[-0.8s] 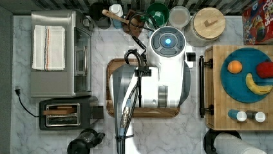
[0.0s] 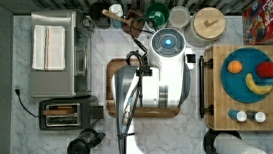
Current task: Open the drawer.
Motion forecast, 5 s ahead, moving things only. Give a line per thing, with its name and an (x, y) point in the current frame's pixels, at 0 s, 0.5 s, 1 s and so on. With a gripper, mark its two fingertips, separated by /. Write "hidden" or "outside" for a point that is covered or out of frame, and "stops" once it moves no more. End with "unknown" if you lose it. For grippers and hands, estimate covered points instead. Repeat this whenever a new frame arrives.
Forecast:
gripper: (168, 78)/(152, 64) (174, 74)/(154, 67) (189, 71)/(168, 70) (209, 74)/(188, 73) (216, 79)/(196, 79) (214, 74)/(194, 74) (213, 73)/(194, 72) (211, 75)/(192, 74) (207, 82)/(189, 80) (206, 83)/(188, 81) (205, 84)/(188, 81)

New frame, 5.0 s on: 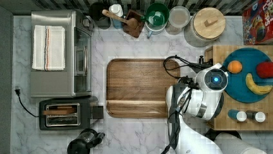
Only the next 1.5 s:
wooden drawer with black handle: (240, 88) (237, 88) (219, 88) (203, 88)
gripper: (205, 84)/(188, 81) (203, 84)/(186, 80) (183, 79)/(166, 77) (164, 78)/(147, 76)

